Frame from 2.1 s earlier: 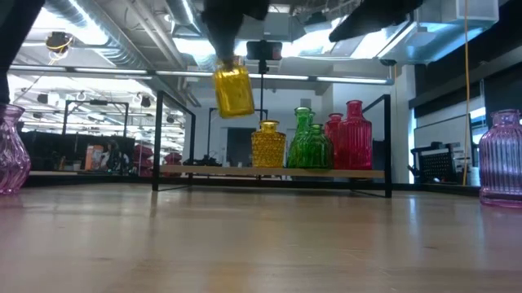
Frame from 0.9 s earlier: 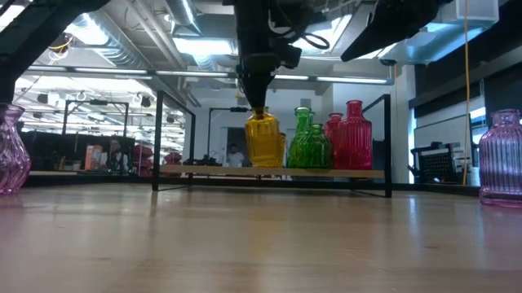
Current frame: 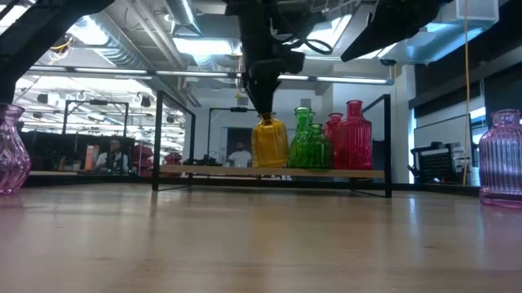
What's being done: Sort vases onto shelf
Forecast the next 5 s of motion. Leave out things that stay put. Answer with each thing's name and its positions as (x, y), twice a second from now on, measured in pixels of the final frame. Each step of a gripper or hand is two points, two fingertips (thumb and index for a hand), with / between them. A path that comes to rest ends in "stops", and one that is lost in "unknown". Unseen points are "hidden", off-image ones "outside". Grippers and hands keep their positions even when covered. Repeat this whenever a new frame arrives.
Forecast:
robot's left gripper: (267, 121)/(268, 121) (273, 120)/(275, 120) (275, 92)/(278, 91) (238, 33)/(239, 29) (136, 9)/(134, 1) (105, 30)/(100, 24) (130, 48)/(124, 40) (147, 67)/(140, 59) (147, 70)/(140, 62) (146, 77)/(140, 70) (146, 77)/(140, 70)
robot's right gripper: (343, 58)/(342, 59) (343, 58)/(342, 59) (343, 58)/(342, 59) (345, 55)/(342, 58) (337, 41)/(334, 47) (352, 8)/(350, 22) (443, 30)/(446, 43) (480, 55)/(485, 64) (505, 75)/(516, 85) (496, 94)/(504, 97) (483, 100)/(491, 102)

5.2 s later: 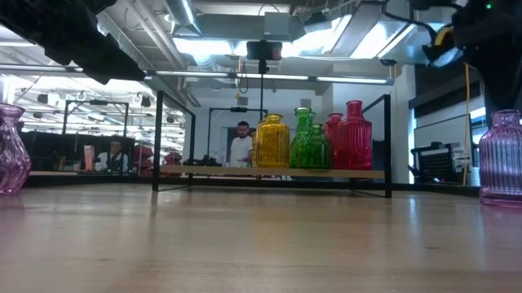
tall purple ribbed vase: (507, 161) (503, 161) (498, 161) (491, 161) (488, 161) (485, 161) (424, 153) (380, 140) (299, 125) (266, 141) (267, 146)
robot's right gripper: (496, 107)/(504, 109) (508, 129)/(512, 129) (498, 129)/(499, 129) (489, 130)/(492, 131) (484, 130)/(486, 131) (479, 129)/(479, 129) (430, 116)/(429, 120) (392, 104)/(390, 108) (317, 85)/(314, 90) (281, 97)/(279, 101) (270, 93)/(267, 101)

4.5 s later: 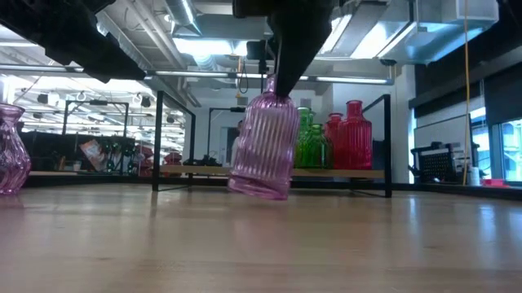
tall purple ribbed vase: (266, 141) (267, 146) (268, 151) (267, 151) (264, 151) (253, 144) (226, 113) (229, 118) (231, 122) (235, 129) (238, 138)
robot's right gripper: (281, 97)/(279, 101) (270, 93)/(267, 101) (282, 56)/(276, 72) (270, 95)/(268, 106) (261, 95)/(261, 101) (255, 93)/(256, 96) (229, 58)/(231, 63) (222, 59)/(226, 62) (234, 77)/(238, 78) (235, 96)/(239, 97) (235, 109)/(239, 110)

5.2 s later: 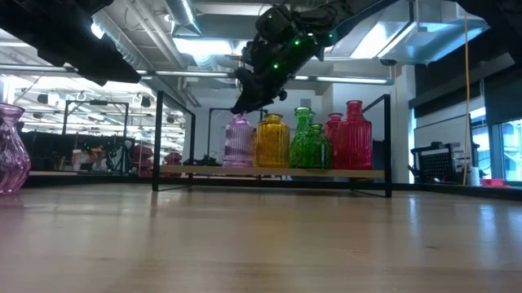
robot's left gripper: (140, 79)/(132, 72) (140, 79)/(132, 72) (140, 79)/(132, 72) (140, 80)/(132, 72) (140, 80)/(132, 72) (146, 78)/(137, 69) (127, 50)/(119, 36) (41, 73)/(34, 59) (16, 79)/(6, 66) (9, 103)/outside (1, 125)/outside
robot's right gripper: (237, 110)/(241, 111) (235, 106)/(239, 107) (236, 111)/(240, 112) (234, 110)/(241, 111) (236, 93)/(245, 94) (255, 41)/(258, 46) (291, 57)/(287, 61) (332, 76)/(325, 81) (335, 87)/(328, 92) stops

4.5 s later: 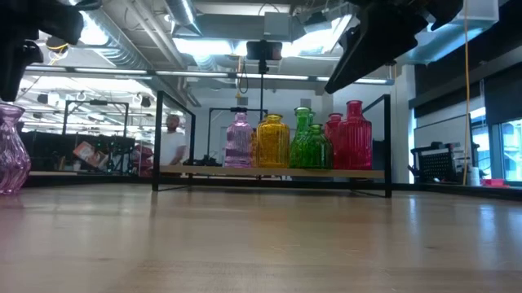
purple teardrop vase: (7, 151) (14, 144) (21, 137) (40, 130) (107, 123) (174, 115) (219, 117) (229, 131) (235, 137) (238, 141) (239, 142)
hand on the left: outside outside outside (158, 153)/(160, 158) (163, 152)/(166, 157) (169, 150)/(171, 156) (177, 149)/(179, 155) (191, 148)/(193, 153) (211, 145)/(214, 151) (223, 144)/(226, 150) outside
hand on the right: outside outside outside (175, 160)/(173, 164) (180, 160)/(177, 164) (185, 159)/(182, 163) (192, 159)/(189, 163) (201, 159)/(198, 163) outside outside outside
robot's left gripper: (9, 103)/outside (1, 125)/outside outside (36, 96)/(34, 95) (126, 68)/(125, 68) (194, 72)/(194, 72) (216, 100)/(216, 101) (231, 107)/(231, 108) (234, 119)/(234, 120) (242, 119)/(241, 120) (242, 117)/(242, 119)
robot's right gripper: (335, 87)/(328, 91) (333, 86)/(326, 90) (331, 85)/(325, 89) (329, 85)/(323, 89) (323, 90)/(318, 93) stops

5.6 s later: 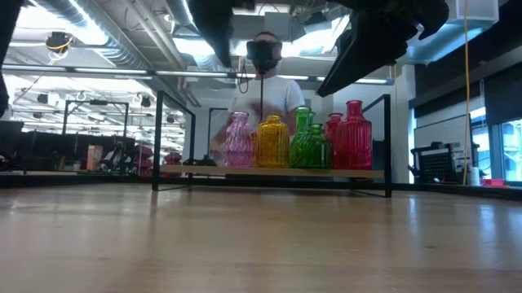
short purple ribbed vase: hidden hidden hidden hidden hidden hidden hidden hidden (2, 94) (155, 59) (202, 98)
hand on the left: (219, 151)/(217, 159) (214, 161)/(210, 167) stops
hand on the right: (256, 108)/(251, 105) (274, 46)/(268, 39) (268, 43)/(263, 38) (262, 40)/(257, 38) (262, 40)/(257, 37) (269, 48)/(264, 44) (272, 55)/(268, 50) (272, 55)/(268, 50) (254, 102)/(246, 104) (249, 117)/(244, 118) (249, 117)/(243, 117)
robot's left gripper: (232, 70)/(231, 69) outside outside outside outside outside outside outside outside (149, 49)/(148, 48) (217, 77)/(217, 77)
robot's right gripper: (325, 92)/(320, 95) (325, 91)/(320, 94) (325, 91)/(320, 94) (330, 96)/(324, 98) (330, 96)/(325, 98) (331, 97)/(325, 99) (330, 96)/(325, 99) (330, 96)/(325, 99) (330, 96)/(325, 99) (331, 96)/(326, 100) (342, 105)/(339, 109)

